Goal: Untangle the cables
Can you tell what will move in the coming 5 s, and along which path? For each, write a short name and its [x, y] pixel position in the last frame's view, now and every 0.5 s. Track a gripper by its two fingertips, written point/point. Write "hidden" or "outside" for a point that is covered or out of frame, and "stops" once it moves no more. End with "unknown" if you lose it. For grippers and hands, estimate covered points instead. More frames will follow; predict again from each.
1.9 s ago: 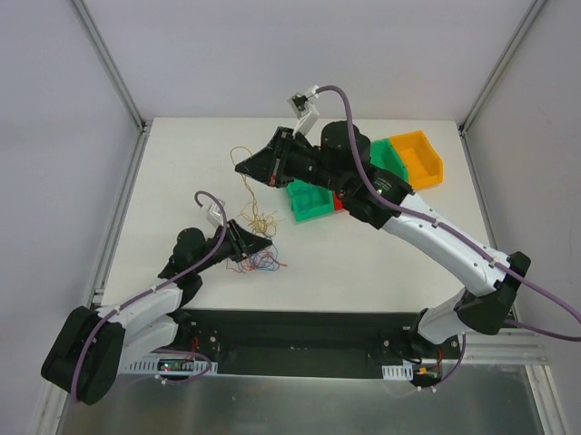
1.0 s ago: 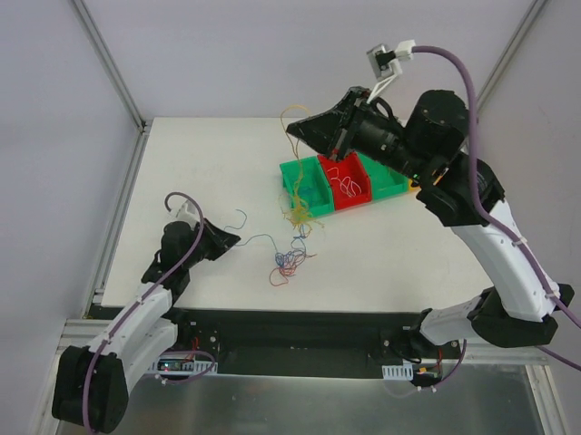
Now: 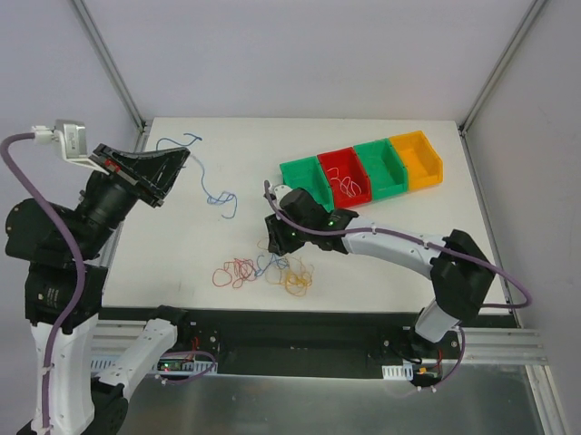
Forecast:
long blue cable: [207, 179] [186, 186] [226, 184] [223, 184] [217, 186] [229, 184] [240, 188] [281, 188] [362, 240] [366, 251] [364, 259]
red-orange cable: [236, 272] [246, 280] stops
robot's left gripper: [188, 146]/[188, 146] [189, 136]/[190, 136] [213, 152]/[213, 152] [213, 151]/[214, 151] [216, 151]/[216, 152] [216, 151]/[216, 151] [203, 146]/[204, 147] [228, 143]/[229, 143] [356, 225]/[356, 225] [354, 240]/[361, 245] [323, 194]/[345, 211]
robot's right gripper: [269, 249]/[278, 244] [267, 230]/[290, 213] [244, 223]/[258, 217] [237, 231]/[250, 226] [237, 230]/[250, 223] [235, 221]/[242, 218] [286, 231]/[286, 231] [351, 250]/[351, 250] [380, 255]/[380, 255] [391, 261]/[391, 261] [386, 259]/[386, 259]

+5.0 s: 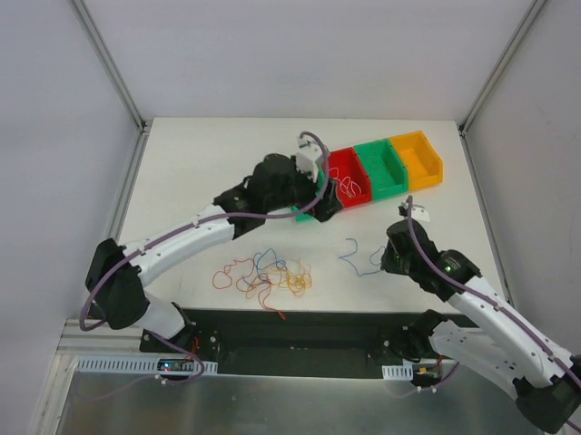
long blue cable: [363, 259] [350, 264] [351, 268] [351, 269] [353, 267] [313, 193] [307, 192] stops
robot's left gripper: [320, 188]/[342, 204] [263, 166]/[290, 178] [245, 172]/[272, 181] [246, 174]/[273, 184] [243, 173]/[270, 182] [239, 173]/[267, 182] [237, 173]/[264, 181] [246, 174]/[271, 182] [249, 189]/[272, 194] [252, 185]/[277, 193] [259, 191]/[282, 198]
robot's right gripper: [384, 258]/[384, 258] [350, 261]/[357, 260] [337, 259]/[366, 251] [336, 268]/[365, 260] [349, 252]/[349, 252] [324, 177]/[324, 177] [301, 182]/[308, 180] [310, 201]/[335, 195] [307, 183]/[324, 182] [299, 164]/[311, 164] [304, 158]/[313, 159]

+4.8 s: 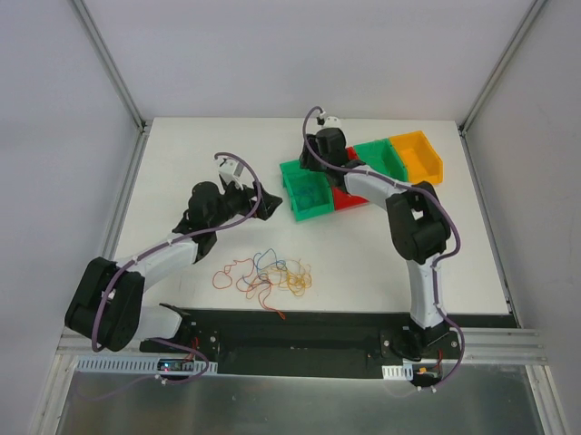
short blue cable: [264, 265] [264, 265] [264, 265] [264, 265] [264, 265] [264, 264] [264, 263] [264, 248] [267, 233] [278, 231] [287, 235]
yellow cable: [290, 277] [290, 277] [290, 277] [290, 277] [290, 277] [290, 278] [292, 279] [296, 271] [303, 267] [315, 267] [321, 267]
red-orange cable: [246, 280] [246, 280] [246, 280] [246, 280] [246, 280] [247, 281] [248, 282] [238, 245] [226, 210] [209, 199] [179, 201]
robot's left gripper: [258, 190]/[281, 198] [258, 189]/[281, 197] [257, 187]/[280, 195] [256, 190]/[279, 197] [265, 229]/[278, 230] [226, 261]/[251, 255] [223, 264]/[235, 262] [227, 238]/[228, 238] [187, 161]/[188, 161] [157, 155]/[158, 154] [83, 161]/[84, 160]
robot's right gripper: [302, 158]/[314, 158] [304, 164]/[305, 164] [309, 173]/[309, 173] [306, 178]/[314, 178] [301, 237]/[319, 232] [285, 266]/[306, 257] [275, 264]/[292, 256] [292, 255]/[294, 254] [306, 249]/[306, 249] [329, 250]/[329, 250] [334, 248]/[334, 248]

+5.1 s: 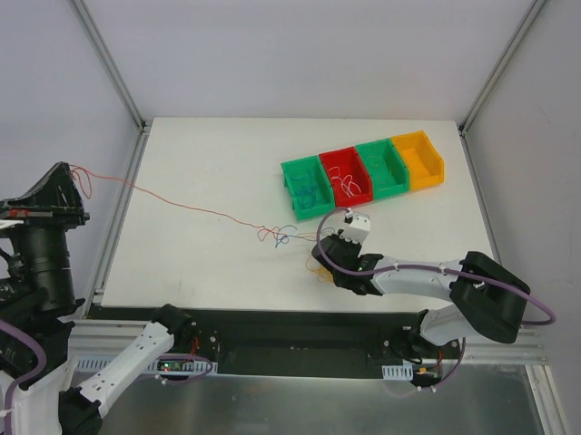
short blue cable: [289, 236] [281, 235] [257, 255] [255, 261] [263, 249] [300, 220] hidden [230, 257] stops
yellow cable: [321, 267] [321, 266] [310, 269] [312, 269] [312, 269] [316, 264] [308, 268] [277, 263] stops
red-orange cable: [169, 202] [168, 186] [214, 190] [210, 190] [188, 185] [114, 183] [97, 181] [181, 175] [210, 163] [278, 162] [324, 222]
robot's left gripper: [61, 160]/[62, 159] [40, 121]/[42, 120] [174, 122]/[175, 122] [172, 123]/[172, 123] [142, 106]/[143, 106] outside [77, 93]/[78, 93] [102, 92]/[103, 91] [199, 68]/[200, 68] [261, 72]/[261, 72] [338, 167]/[339, 166]
robot's right gripper: [335, 247]/[335, 247] [336, 246]/[336, 246] [296, 256]/[322, 246] [255, 253]/[271, 233] [273, 248]/[273, 248] [324, 236]/[324, 236] [267, 248]/[267, 248] [264, 257]/[282, 245] [306, 241]/[331, 232] [346, 230]/[372, 231] [376, 229]/[400, 238]

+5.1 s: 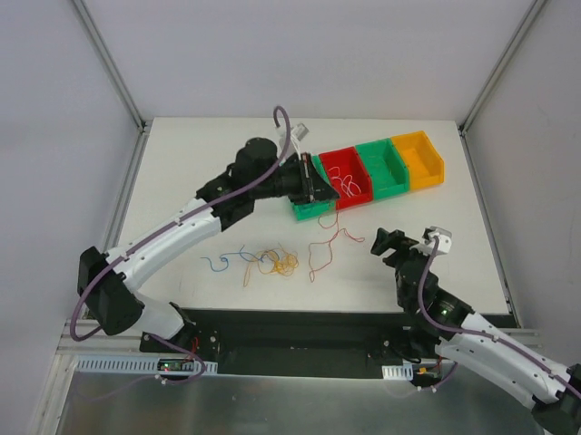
red-orange cable: [331, 238] [329, 253] [328, 250] [326, 245] [324, 244] [321, 245] [319, 245] [315, 247] [326, 251] [377, 214] [429, 136]
robot's left gripper: [340, 194]/[340, 194] [354, 234]/[354, 234] [327, 229]/[348, 232] [289, 210]/[310, 218] [252, 186]/[277, 204] [236, 195]/[264, 212] [229, 190]/[259, 206] [228, 190]/[258, 205] [228, 190]/[259, 205] [230, 191]/[260, 206] [234, 194]/[264, 207]
robot's right gripper: [381, 229]/[406, 238] [362, 245]/[389, 249] [359, 248]/[387, 251] [339, 236]/[367, 235] [330, 232]/[356, 236] [317, 228]/[341, 238] [315, 229]/[336, 238] [330, 232]/[334, 234] [346, 231]/[346, 231] [396, 192]/[396, 192] [450, 131]/[450, 131]

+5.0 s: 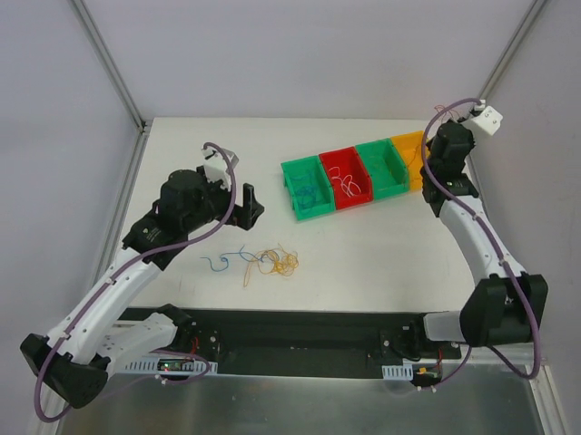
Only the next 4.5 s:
red-orange cable: [429, 136] [422, 139] [417, 141] [415, 147] [414, 155] [415, 158] stops
robot's right gripper: [450, 132]/[450, 132] [443, 126]/[443, 126] [447, 110]/[447, 110] [434, 149]/[434, 149] [430, 158]/[430, 158] [418, 151]/[420, 152] [405, 151]/[427, 162] [406, 144]/[432, 156] [378, 167]/[407, 174] [289, 245]/[313, 235]

